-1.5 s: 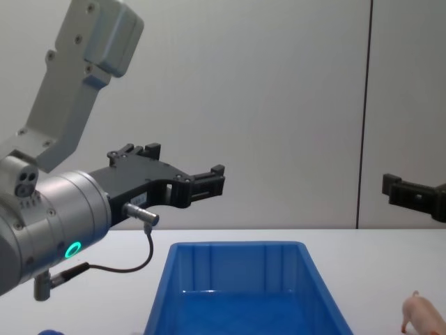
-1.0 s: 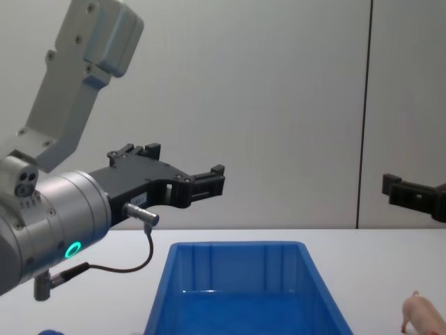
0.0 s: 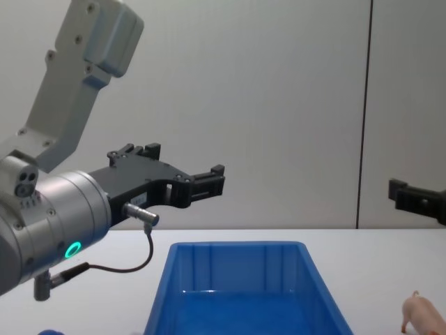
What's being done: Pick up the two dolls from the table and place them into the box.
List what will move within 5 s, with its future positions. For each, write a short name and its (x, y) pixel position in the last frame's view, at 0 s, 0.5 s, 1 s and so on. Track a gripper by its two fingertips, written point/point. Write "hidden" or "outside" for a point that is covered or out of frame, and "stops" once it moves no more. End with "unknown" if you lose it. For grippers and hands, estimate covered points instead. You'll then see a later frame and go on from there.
brown toy lion: hidden hidden hidden hidden hidden hidden (430, 223) (371, 205) (297, 260) (222, 315) (228, 317)
right gripper: (394, 190)/(445, 185) outside outside outside outside outside (428, 223)/(445, 217) (369, 202)/(387, 198) (321, 209)/(357, 201) (274, 216)/(328, 204) (331, 221)/(392, 209)

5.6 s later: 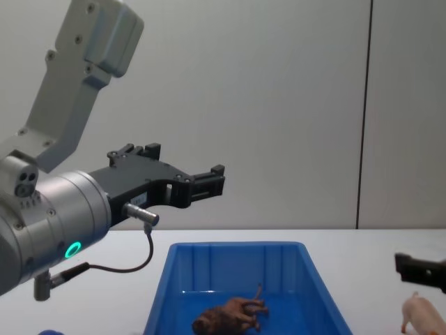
pink toy pig: (426, 319) (426, 319) (425, 319) (418, 306) (375, 260) (316, 235) (272, 316) hidden hidden hidden hidden
left gripper: (219, 177)/(154, 154) (219, 177)/(154, 154) (219, 177)/(154, 154) (219, 177)/(154, 154) (219, 177)/(154, 154) (219, 177)/(154, 154) (219, 177)/(154, 154) (219, 177)/(154, 154) (218, 178)/(153, 155) (193, 193)/(128, 171) (160, 228)/(92, 209)
right gripper: (401, 264)/(445, 253) (412, 306)/(445, 293) (414, 328)/(445, 315) (413, 317)/(441, 306) (372, 268)/(399, 259) (312, 221)/(341, 212) (270, 220)/(312, 210) (295, 228)/(354, 216) (353, 230)/(417, 220) (380, 230)/(443, 222) (386, 231)/(445, 222)

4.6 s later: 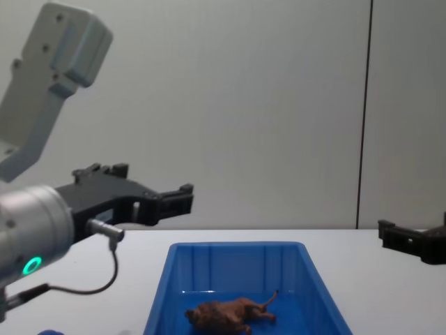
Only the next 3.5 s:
round blue toy: (51, 334) (51, 334) (51, 334) hidden (52, 334) (52, 334) (70, 292) (119, 231)
left gripper: (187, 196)/(122, 174) (153, 237)/(85, 218) (120, 277)/(48, 261) (95, 317)/(35, 305) (76, 334)/(37, 330) (63, 334)/(36, 332) (76, 293)/(53, 287) (122, 229)/(102, 224)

